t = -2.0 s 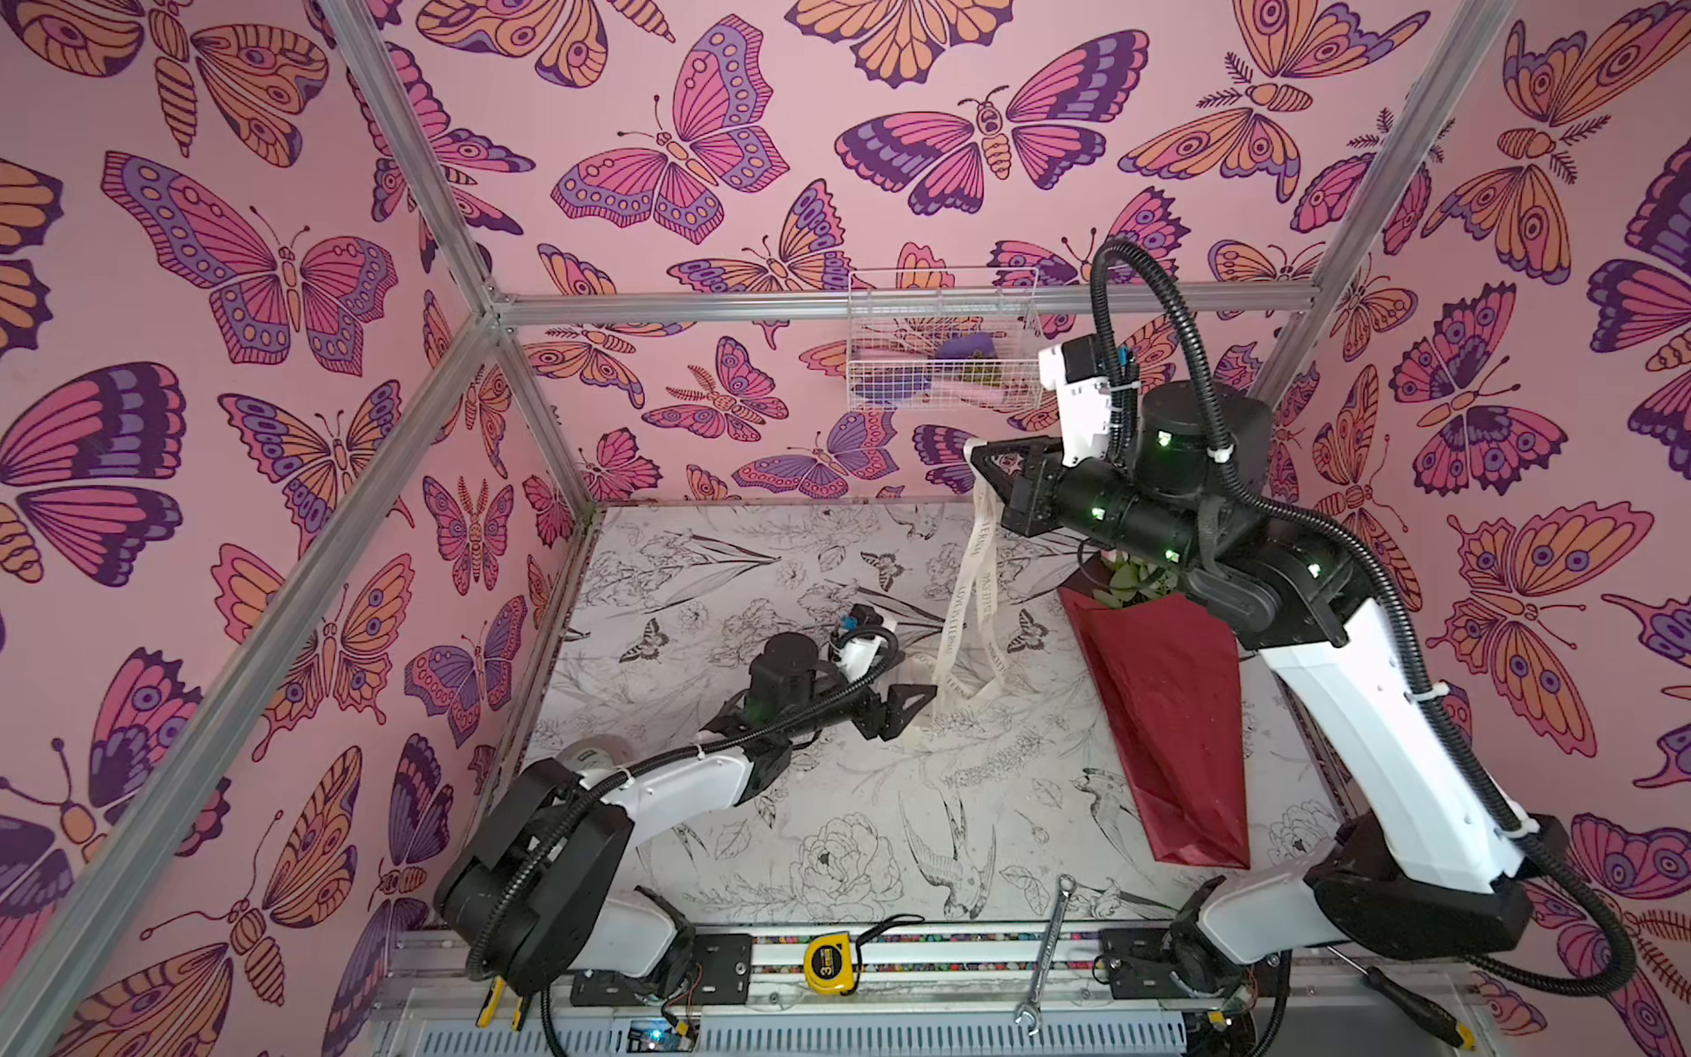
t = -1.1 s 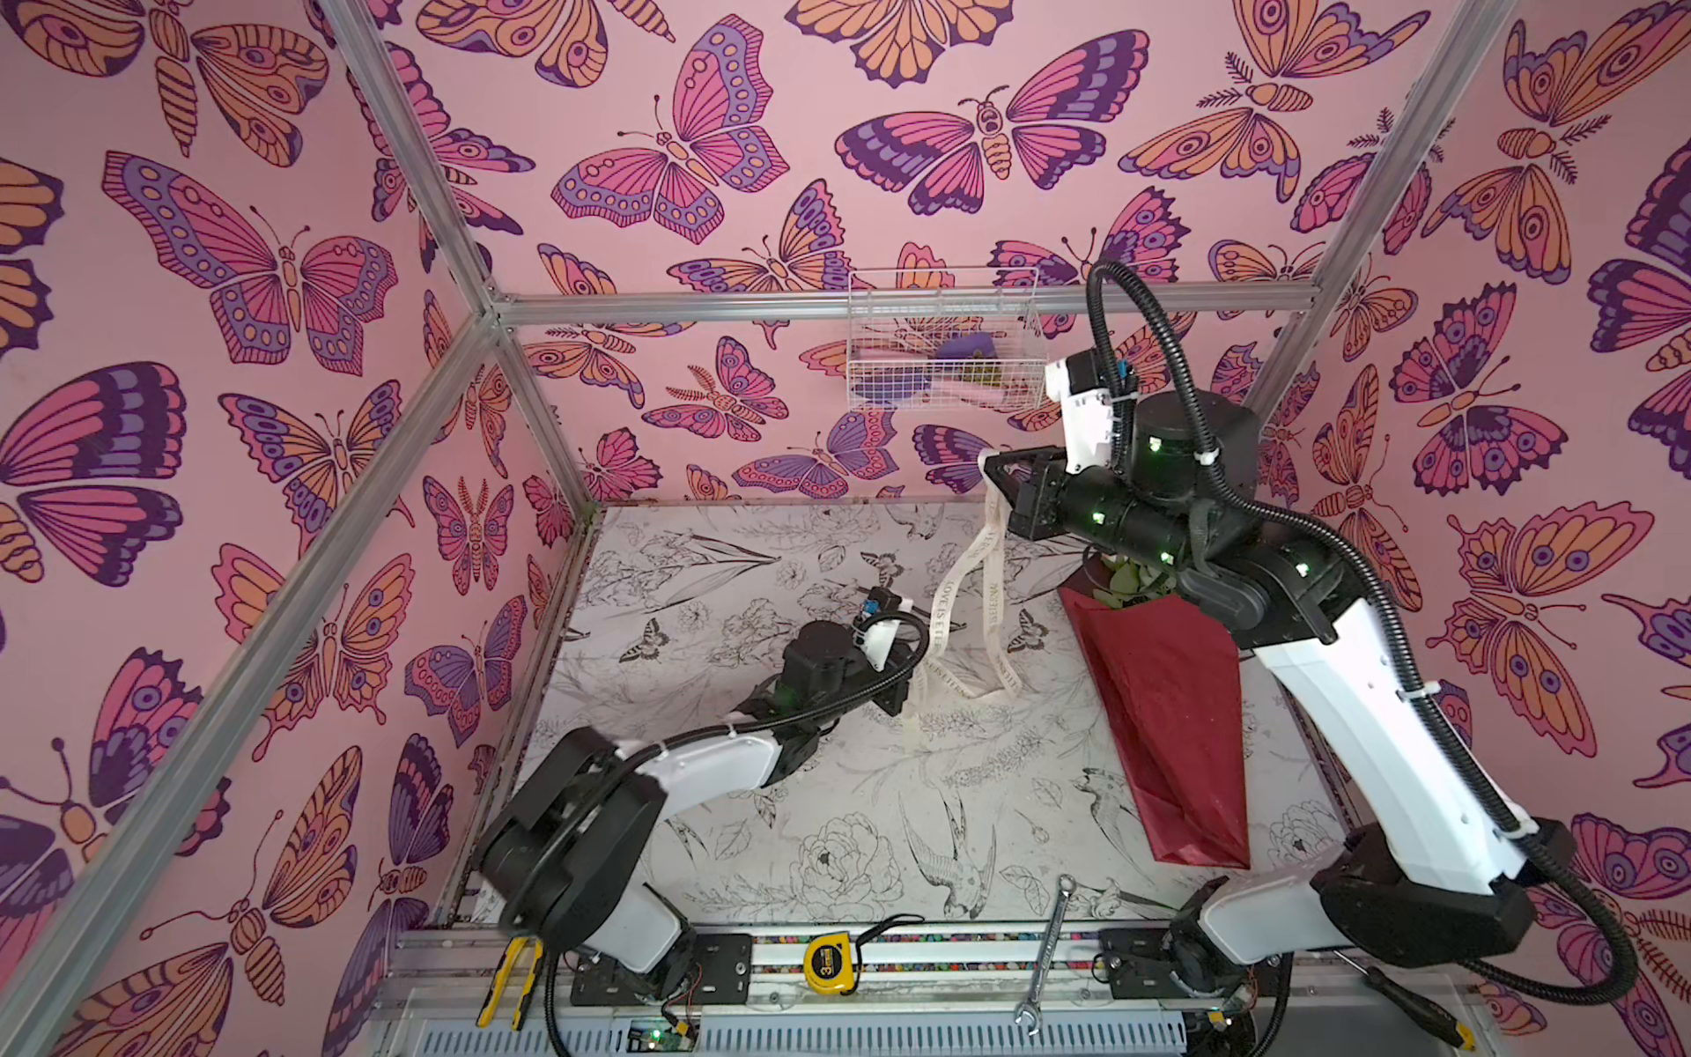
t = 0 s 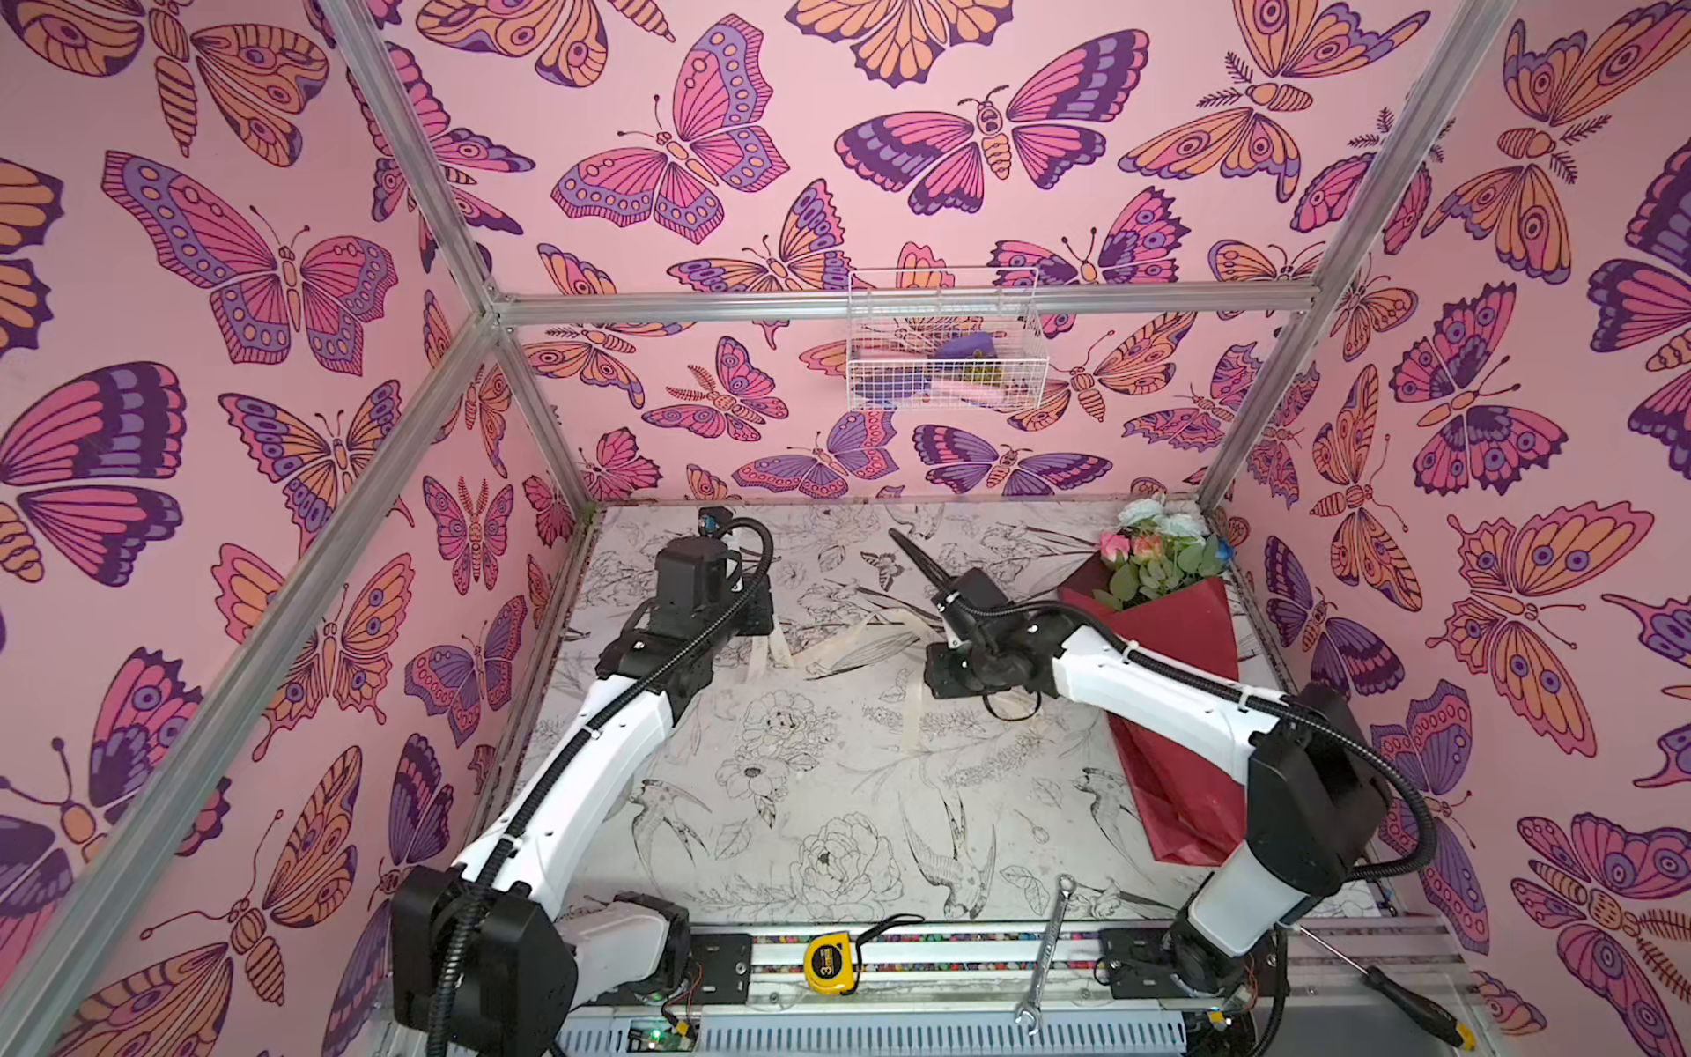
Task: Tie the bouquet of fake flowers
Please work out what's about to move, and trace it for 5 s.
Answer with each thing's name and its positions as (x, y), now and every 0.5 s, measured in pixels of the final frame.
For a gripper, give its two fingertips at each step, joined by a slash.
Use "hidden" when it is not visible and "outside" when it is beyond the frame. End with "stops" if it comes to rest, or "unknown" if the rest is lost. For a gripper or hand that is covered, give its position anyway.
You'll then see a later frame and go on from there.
cream ribbon: (888, 650) (874, 657) (861, 653) (849, 651) (860, 661) (851, 662) (842, 662) stops
robot's left gripper: (753, 583)/(754, 583) (744, 581)/(745, 580) (683, 550)/(685, 550) (517, 507)/(519, 506) (503, 554)/(505, 554) (479, 591)/(544, 573) (578, 613)/(634, 572) (649, 620)/(695, 583) (777, 607)/(819, 587) (949, 609)/(987, 604) (1045, 635)/(1083, 635)
robot's right gripper: (924, 676)/(947, 674) (898, 703)/(927, 700) (935, 667)/(935, 667) (1169, 561)/(1170, 561) (1158, 575)/(1159, 575) (1110, 608)/(1111, 608) (1054, 688)/(1054, 688) (1035, 727)/(1059, 730) (1102, 656)/(1156, 673) (1193, 654)/(1256, 699) (1184, 680)/(1243, 725)

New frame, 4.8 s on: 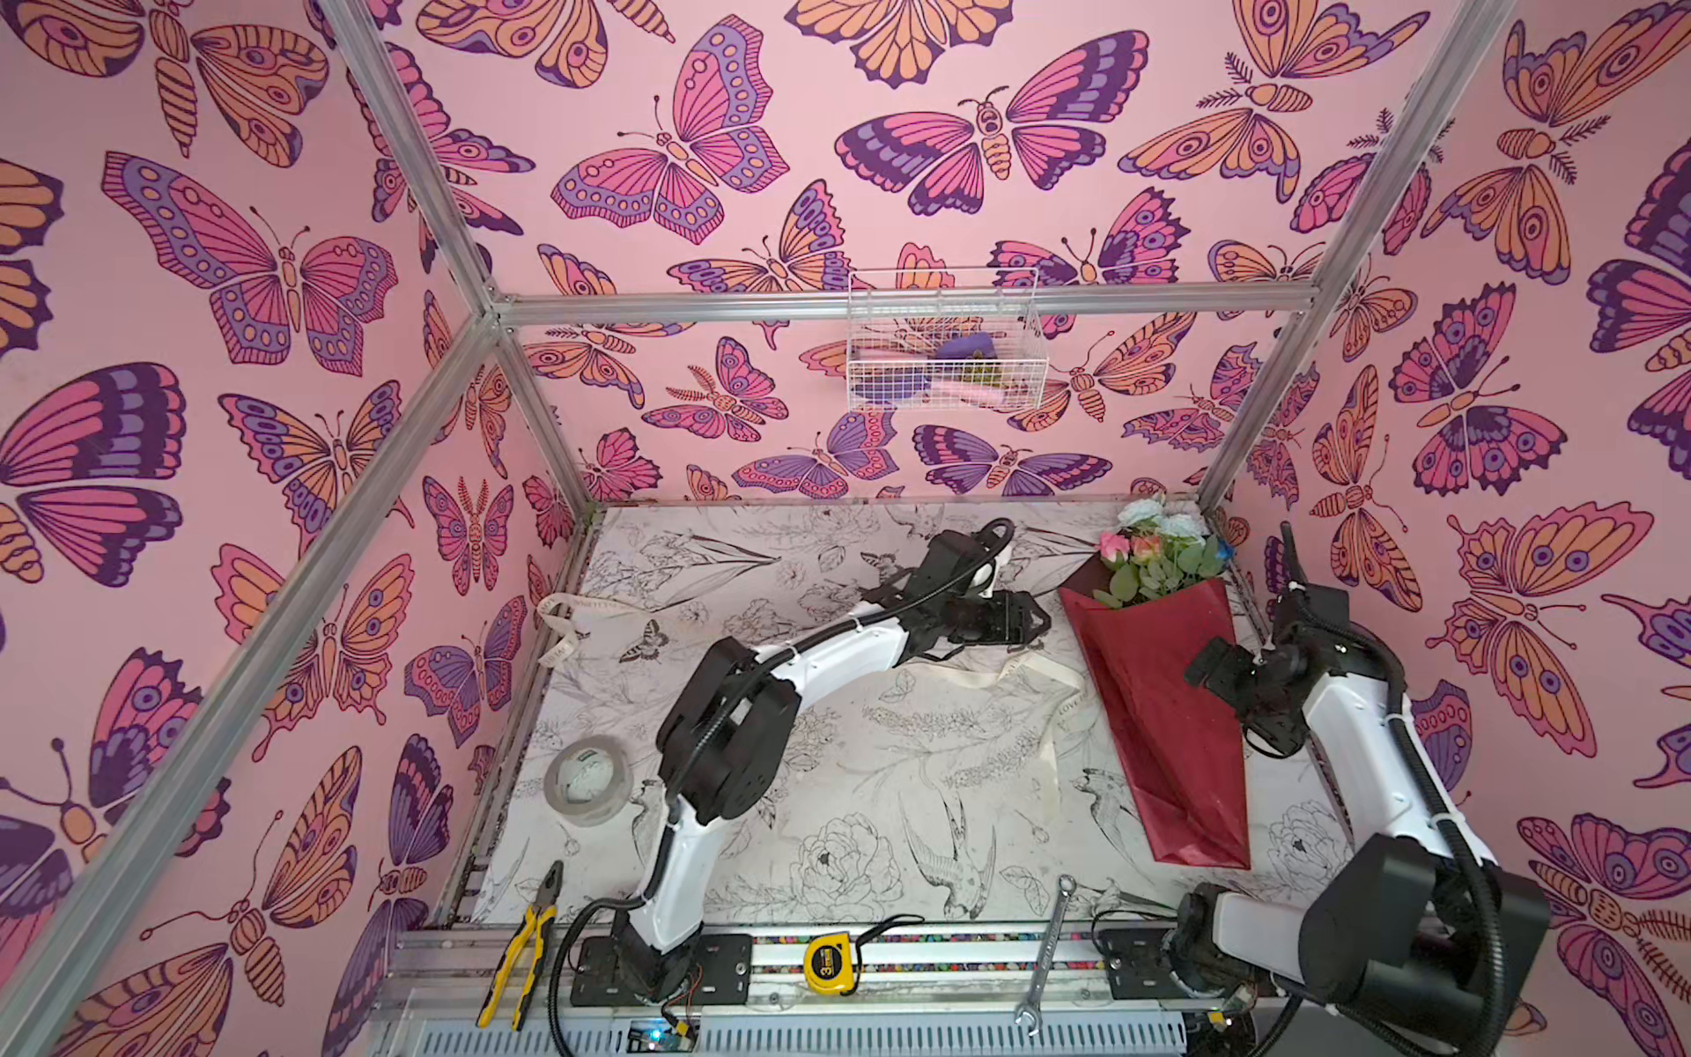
robot's left gripper: (1016, 626)/(1053, 624) (1050, 652)/(1096, 653) (1051, 646)/(1100, 650) (1062, 648)/(1105, 655) (1051, 662)/(1099, 670) (1042, 643)/(1089, 645) (1059, 660)/(1099, 661) (1074, 661)/(1095, 662) stops
robot's right gripper: (1192, 675)/(1253, 721) (1171, 688)/(1227, 732) (1162, 691)/(1215, 736) (1165, 690)/(1217, 736) (1152, 688)/(1205, 732) (1149, 687)/(1203, 730) (1145, 688)/(1198, 731) (1168, 678)/(1223, 723) (1159, 684)/(1207, 730) (1114, 693)/(1172, 724) (1133, 705)/(1152, 712)

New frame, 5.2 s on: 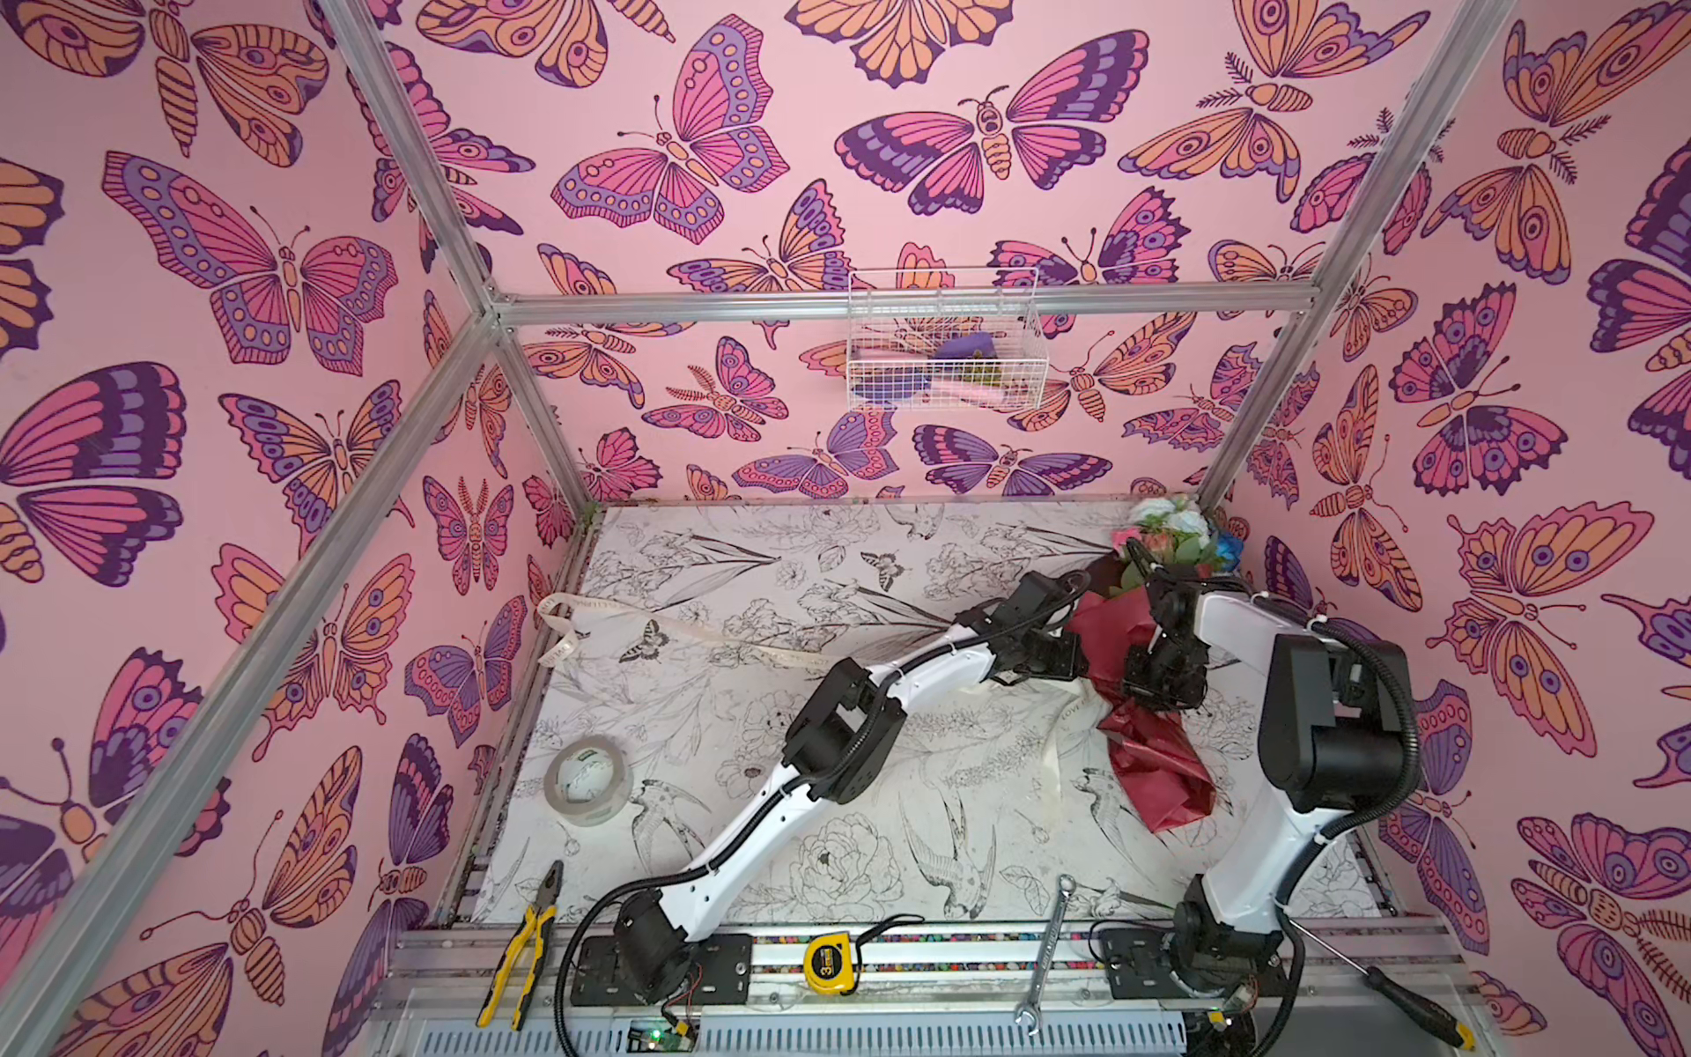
flower bouquet in red wrapping: (1149, 655) (1149, 655) (1174, 602) (1157, 579) (1060, 582) (914, 613) (880, 647) stops
robot's left gripper: (1082, 668)/(1093, 669) (984, 603)/(1039, 600) (871, 602)/(924, 589) (820, 612)/(874, 596) (739, 624)/(794, 600) (742, 640)/(798, 617) (762, 658)/(815, 636) (767, 669)/(820, 649) (802, 698)/(841, 683) (816, 694)/(840, 683) (830, 697)/(836, 694)
robot's right gripper: (1141, 705)/(1144, 706) (1148, 698)/(1152, 699) (1164, 656)/(1168, 658) (1139, 647)/(1143, 648) (1042, 651)/(1046, 652) (907, 669)/(911, 670) (868, 683)/(889, 688) (867, 660)/(916, 672) (881, 663)/(931, 674) (885, 683)/(925, 689) (983, 712)/(1026, 722)

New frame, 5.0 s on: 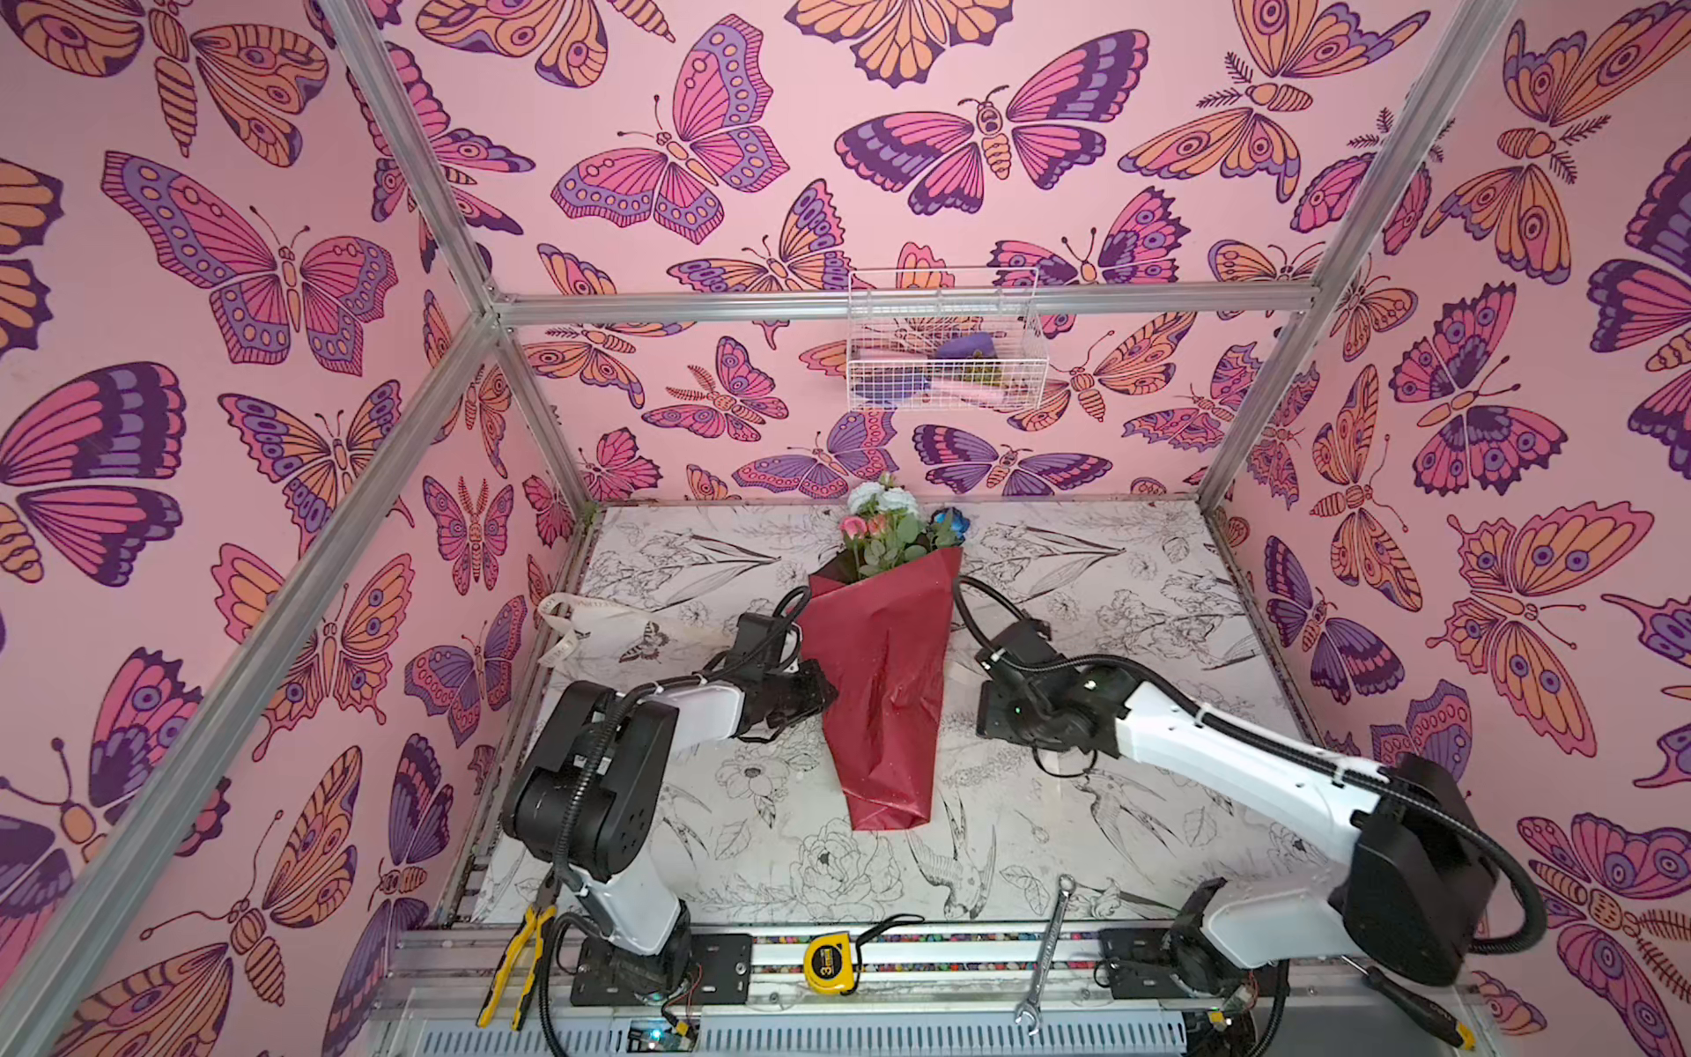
cream ribbon: (835, 661) (835, 661) (869, 661) (930, 661) (966, 661) (891, 664) (860, 666) stops
flower bouquet in red wrapping: (885, 647) (890, 643) (918, 640) (921, 646) (916, 651) stops
robot's left gripper: (830, 697)/(836, 694) (841, 696)/(842, 696) (878, 692)/(879, 692) (900, 702)/(901, 702) (866, 702)/(867, 702) (857, 689)/(873, 687) (816, 677)/(844, 668) (684, 654)/(737, 618) (623, 650)/(659, 607) (617, 616)/(638, 573) (612, 596)/(628, 563)
robot's right gripper: (983, 712)/(1026, 722) (1032, 752)/(1076, 768) (1112, 732)/(1112, 732) (1242, 677)/(1243, 678) (1230, 629)/(1231, 630) (1004, 624)/(1004, 624) (882, 647)/(883, 647) (871, 649)/(872, 649) (863, 651)/(864, 651) (854, 656)/(855, 656) (853, 664)/(853, 664)

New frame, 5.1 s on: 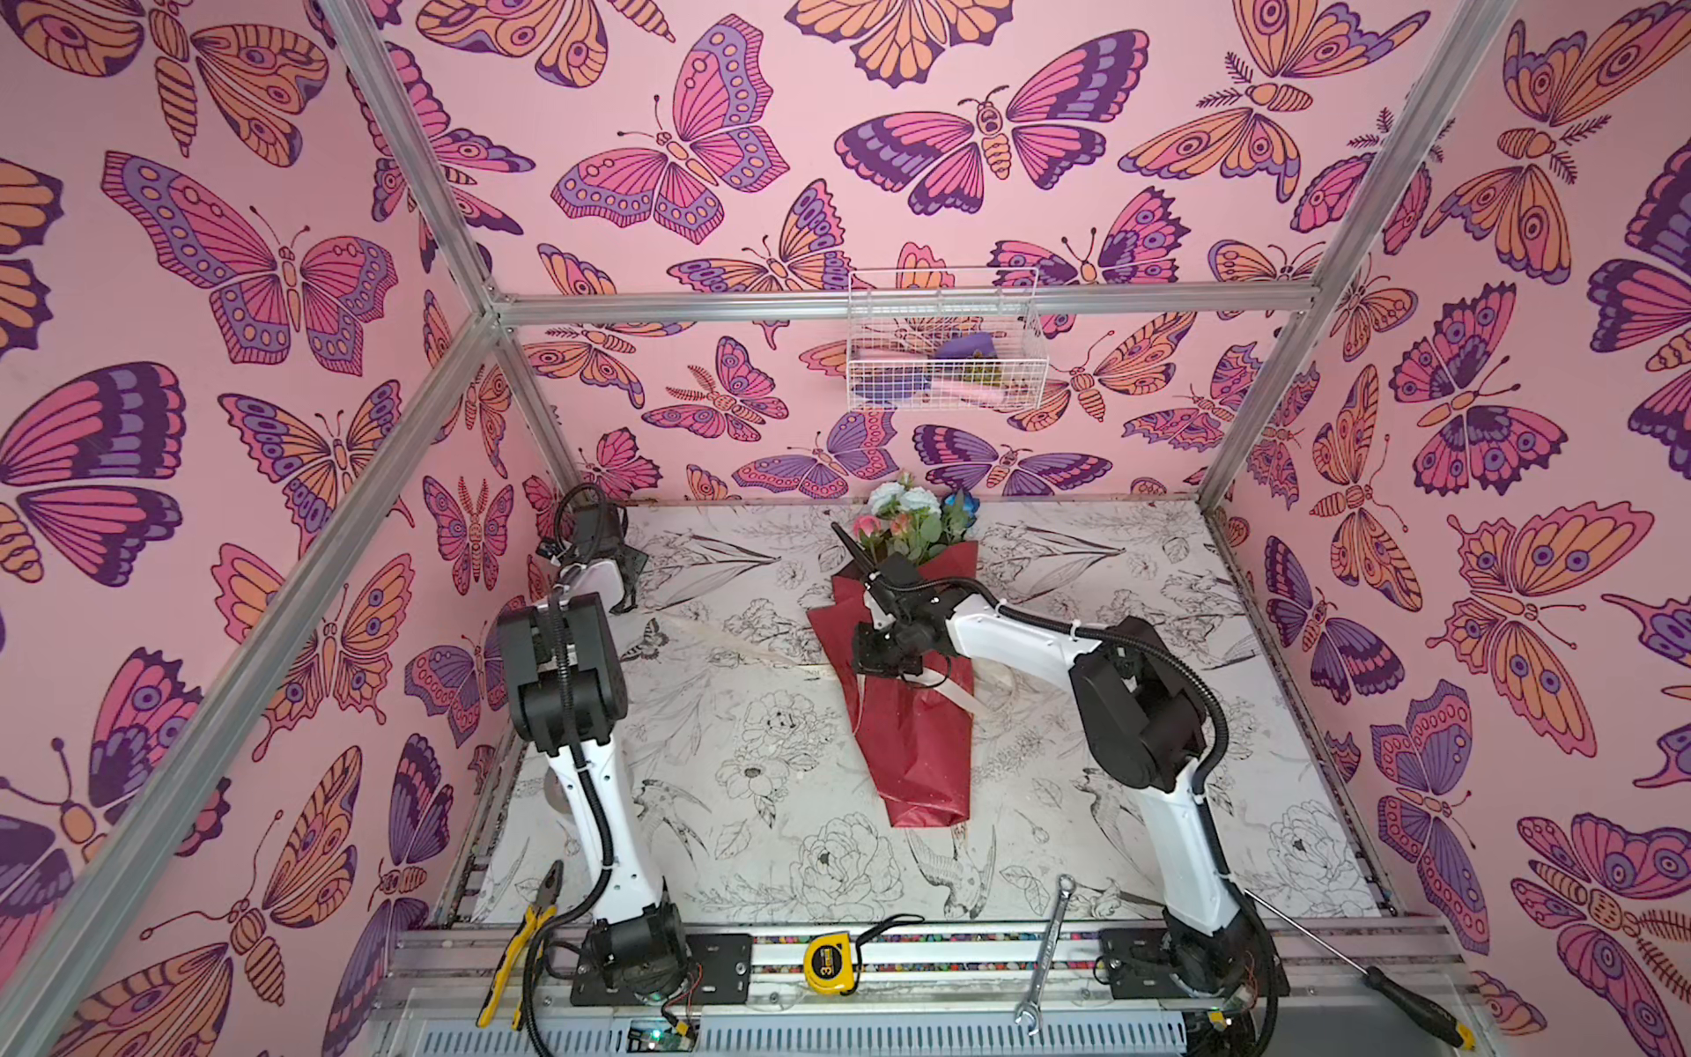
cream ribbon: (851, 669) (851, 669) (851, 667) (856, 662) (865, 652) (867, 638) (870, 647) (876, 671) (881, 671) (873, 657) (867, 650)
robot's left gripper: (610, 595)/(627, 563) (607, 601)/(621, 574) (627, 590)/(628, 589) (696, 545)/(697, 545) (771, 580)/(772, 580) (794, 597)/(796, 596) (869, 603)/(869, 603) (906, 627)/(907, 628) (904, 608)/(905, 609) (885, 566)/(886, 566) (863, 544)/(864, 544)
robot's right gripper: (853, 664)/(853, 665) (854, 666)/(855, 666) (853, 660)/(853, 660) (862, 641)/(862, 641) (875, 605)/(876, 605) (845, 537)/(845, 537) (797, 530)/(798, 530) (755, 634)/(763, 634) (808, 608)/(829, 608) (965, 575)/(995, 579) (882, 689)/(910, 674)

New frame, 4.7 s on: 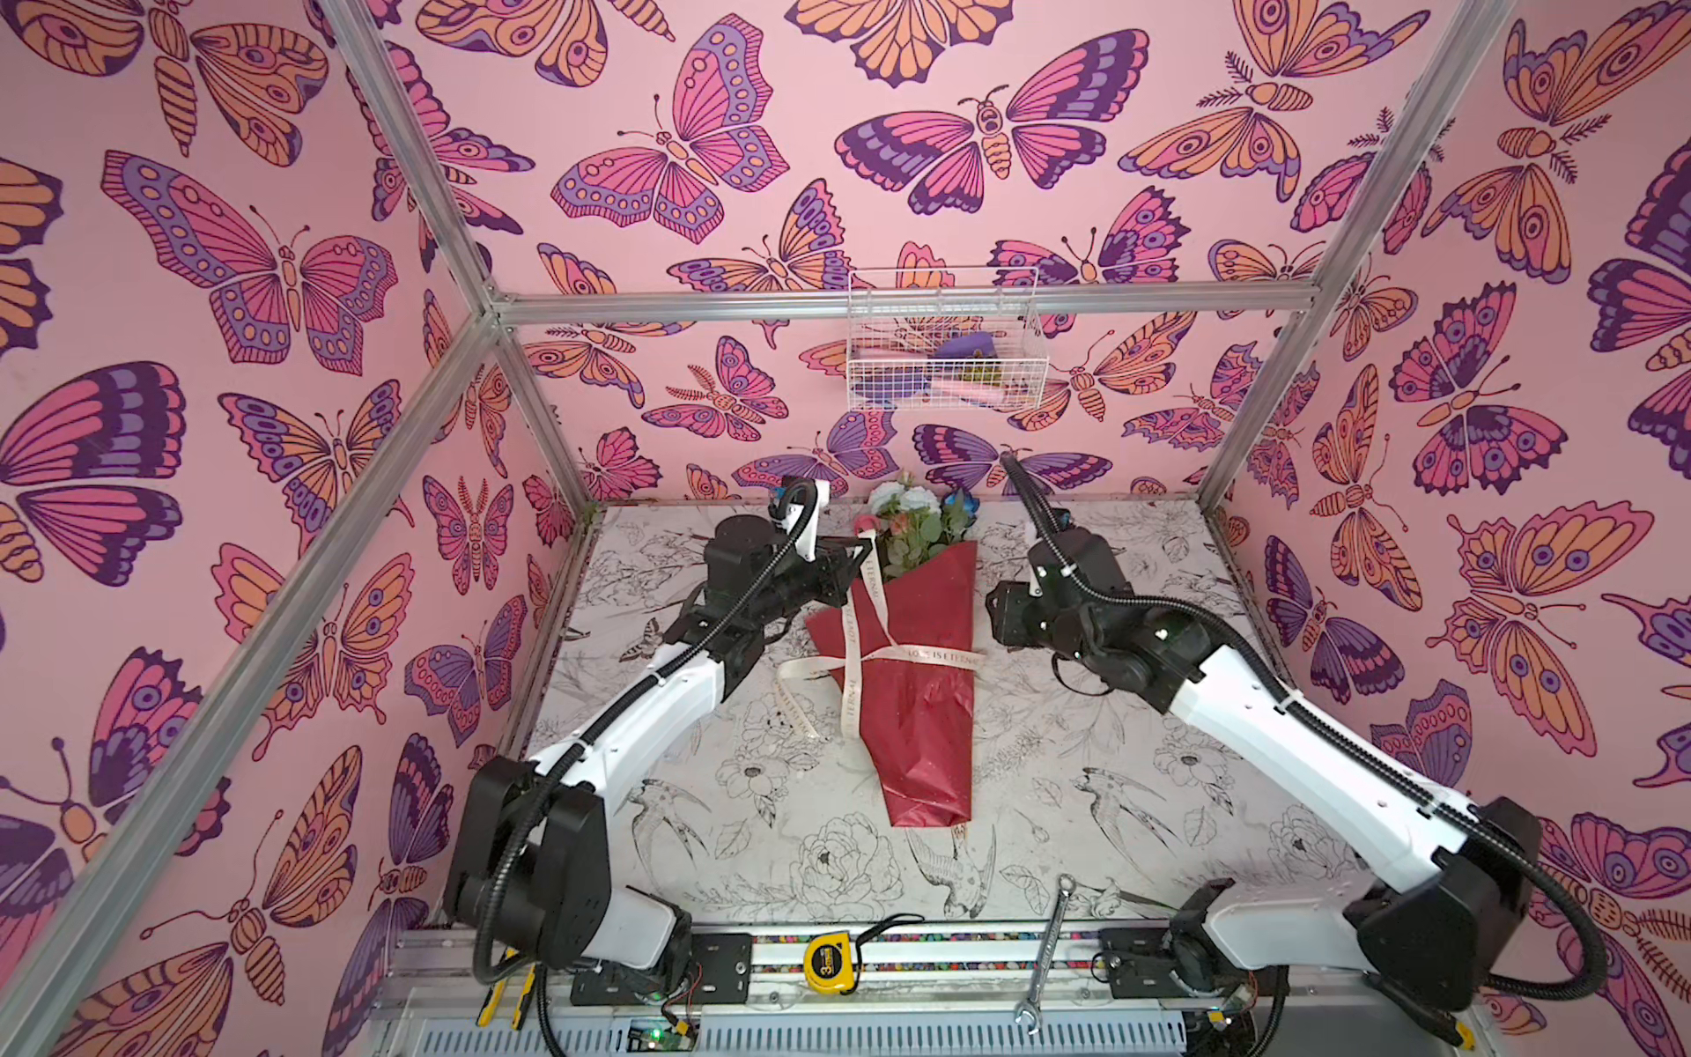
cream ribbon: (867, 650) (867, 650) (863, 648) (860, 646) (859, 645) (859, 648) (856, 653) (859, 655) (872, 657) (887, 667) (896, 684)
robot's left gripper: (869, 543)/(870, 544) (859, 542)/(860, 542) (833, 541)/(834, 541) (832, 541)/(832, 541) (829, 537)/(830, 536) (829, 534)/(829, 534) (830, 547)/(831, 547) (834, 541)/(834, 541) (829, 561)/(830, 561) (818, 598)/(819, 598) (819, 621)/(820, 621)
robot's right gripper: (986, 600)/(1019, 601) (819, 748)/(843, 727) (771, 742)/(803, 716) (770, 716)/(806, 694) (773, 713)/(777, 711) (771, 727)/(772, 727) (749, 709)/(749, 709) (754, 652)/(755, 652) (826, 583)/(826, 582) (899, 599)/(899, 599) (927, 615)/(928, 615)

